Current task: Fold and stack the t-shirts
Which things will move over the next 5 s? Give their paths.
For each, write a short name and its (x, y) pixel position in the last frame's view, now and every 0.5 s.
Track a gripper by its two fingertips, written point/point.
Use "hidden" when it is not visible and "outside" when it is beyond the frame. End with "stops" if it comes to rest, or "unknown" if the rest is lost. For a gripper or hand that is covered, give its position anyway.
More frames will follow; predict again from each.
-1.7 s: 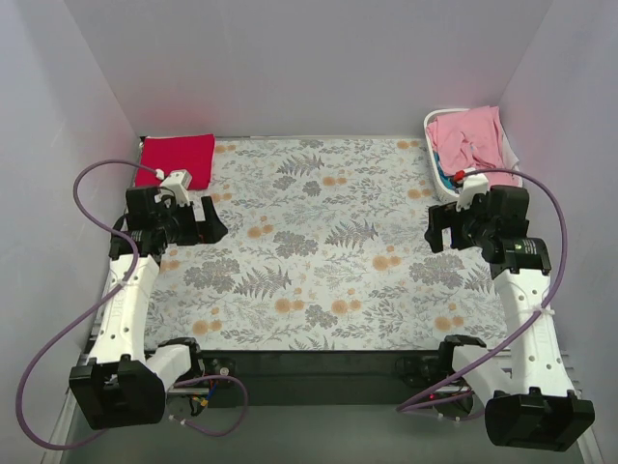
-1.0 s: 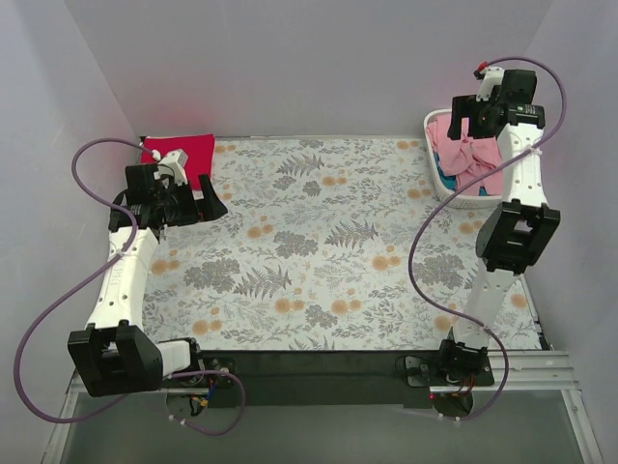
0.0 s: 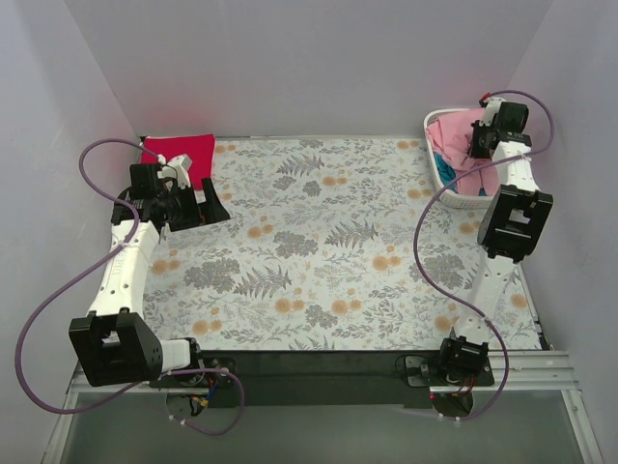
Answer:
pink t-shirt: (472, 152) (467, 126) (440, 118) (377, 193) (344, 257) (344, 257) (341, 258) (336, 255) (334, 253) (332, 253) (327, 251)
robot's left gripper: (200, 222)/(230, 215) (202, 220)/(231, 214) (207, 210)/(234, 206) (216, 207)/(239, 208) (276, 263)/(286, 276) (296, 292)/(301, 308) (283, 279)/(284, 280) (262, 229)/(263, 229) (250, 230)/(251, 230) (246, 231)/(247, 230) (242, 230)/(243, 230)
robot's right gripper: (471, 151)/(471, 151) (508, 75)/(508, 75) (454, 78)/(454, 78) (370, 210)/(389, 189) (383, 277)/(390, 270) (382, 290)/(392, 284) (385, 279)/(393, 271) (363, 316)/(366, 299) (362, 324)/(364, 309) (361, 327)/(362, 313) (363, 319)/(363, 319)

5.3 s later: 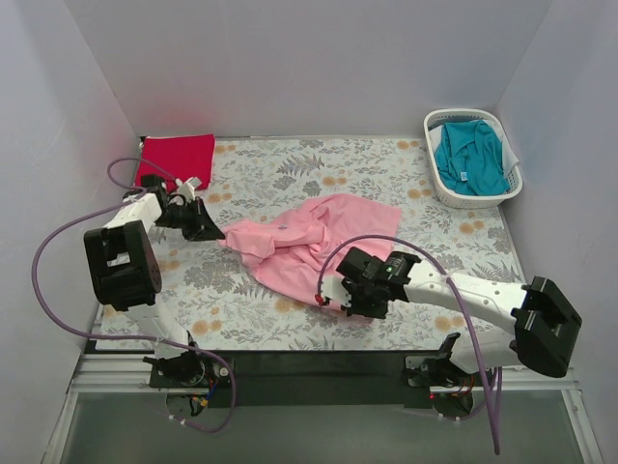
robot's left gripper: (225, 237)/(226, 237) (219, 271)/(224, 265) (212, 250)/(219, 245) (216, 266)/(223, 263) (248, 263)/(255, 270) (255, 270)/(260, 279) (256, 272)/(262, 280) (257, 270)/(265, 278) (254, 268)/(261, 278) (252, 273)/(257, 283) (245, 258)/(246, 260)
robot's right gripper: (369, 314)/(369, 314) (383, 329)/(380, 306) (376, 306)/(376, 306) (382, 297)/(382, 297) (381, 288)/(383, 280) (397, 321)/(397, 313) (394, 318)/(394, 309) (394, 315)/(394, 312) stops

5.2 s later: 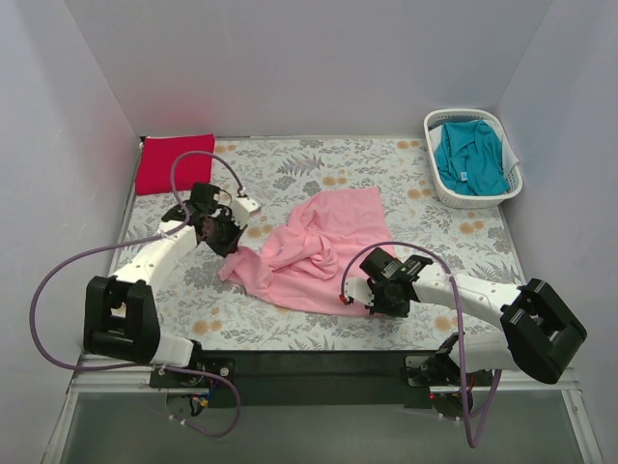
pink t-shirt: (322, 256) (319, 252) (319, 251) (320, 251) (320, 251) (319, 251) (318, 250) (316, 246) (316, 246) (315, 245) (308, 216)
robot's left gripper: (235, 250)/(237, 251) (209, 252)/(211, 252) (215, 256)/(216, 256) (215, 251)/(224, 253) (211, 248)/(222, 248) (221, 256)/(229, 255) (220, 230)/(222, 230) (219, 228)/(220, 228) (219, 225)/(220, 225) (219, 225)/(220, 225) (202, 163)/(203, 163)
robot's right gripper: (395, 311)/(395, 311) (398, 308)/(398, 308) (397, 305)/(397, 305) (397, 306)/(397, 306) (397, 306)/(397, 306) (398, 306)/(398, 306) (399, 305)/(399, 305) (398, 303)/(398, 302) (397, 305)/(399, 291) (397, 299)/(398, 299) (401, 213)/(401, 213)

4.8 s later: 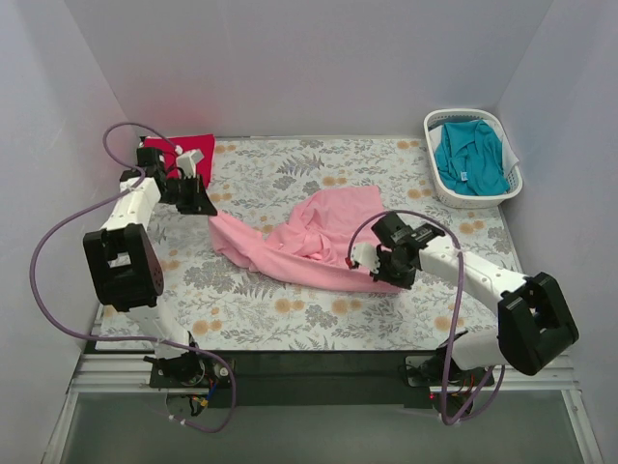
pink t-shirt: (315, 242) (295, 170) (289, 170) (302, 238) (303, 247) (309, 250) (310, 256) (311, 262) stops
robot's left gripper: (216, 212)/(217, 212) (172, 118)/(174, 119) (76, 99)/(81, 100) (117, 118)/(121, 119) (194, 186)/(196, 186) (212, 170)/(213, 171) (213, 188)/(215, 188) (221, 221)/(223, 221) (221, 234)/(223, 234) (220, 236)/(222, 236) (221, 242)/(224, 243)
robot's right gripper: (399, 284)/(399, 284) (427, 139)/(427, 139) (556, 73)/(556, 73) (465, 103)/(465, 103) (393, 170)/(393, 170) (394, 163)/(394, 163) (400, 162)/(400, 162) (403, 174)/(403, 174) (405, 189)/(405, 189) (406, 199)/(406, 199) (407, 204)/(408, 200)

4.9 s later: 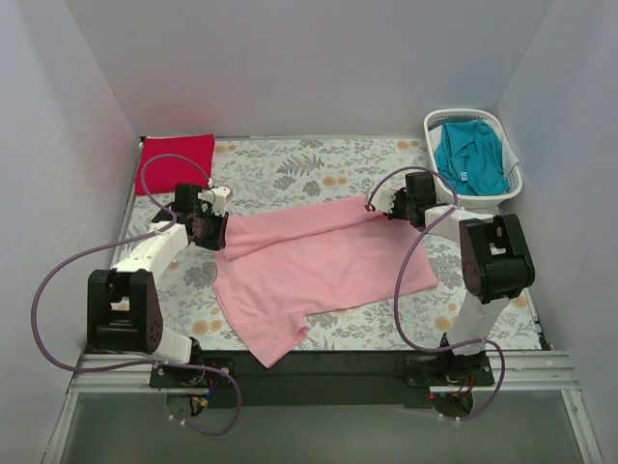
robot's left gripper: (221, 243)/(225, 244) (224, 234)/(230, 235) (223, 223)/(227, 223) (217, 215)/(228, 215) (215, 229)/(226, 226) (216, 235)/(225, 232) (219, 235)/(225, 233) (215, 235)/(224, 232) (219, 233)/(222, 232) stops
robot's right gripper: (408, 206)/(409, 200) (401, 183)/(404, 177) (396, 202)/(397, 200) (388, 210)/(391, 206) (309, 185)/(314, 179) (272, 210)/(280, 207) (266, 215)/(275, 212) (262, 221)/(271, 218) (265, 222)/(265, 222) (265, 225)/(265, 225) (266, 228)/(266, 228)

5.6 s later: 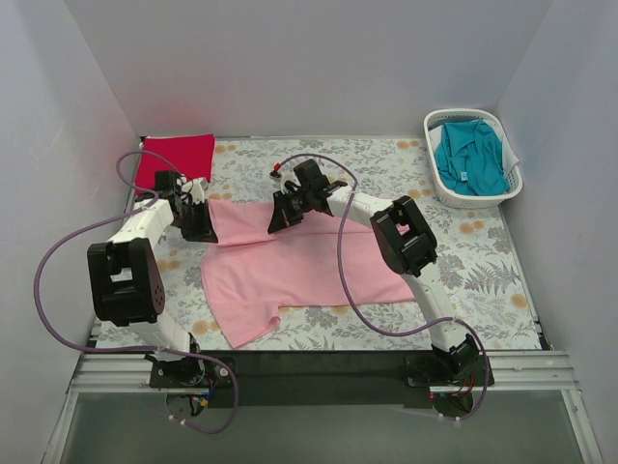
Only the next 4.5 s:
pink t-shirt: (302, 262) (302, 263) (302, 263) (302, 263) (301, 261) (295, 250) (295, 249) (295, 250) (295, 256) (295, 256)
robot's left gripper: (216, 240)/(218, 240) (218, 249)/(219, 249) (221, 247)/(222, 247) (217, 228)/(222, 227) (224, 216)/(227, 215) (222, 202)/(226, 201) (250, 202)/(254, 202) (261, 234)/(263, 234) (261, 227)/(263, 227) (258, 232)/(261, 233)
robot's right gripper: (268, 231)/(268, 231) (268, 227)/(268, 227) (273, 219)/(273, 219) (289, 213)/(296, 211) (358, 199)/(363, 198) (369, 202)/(374, 200) (369, 197)/(375, 195) (373, 199)/(378, 198) stops

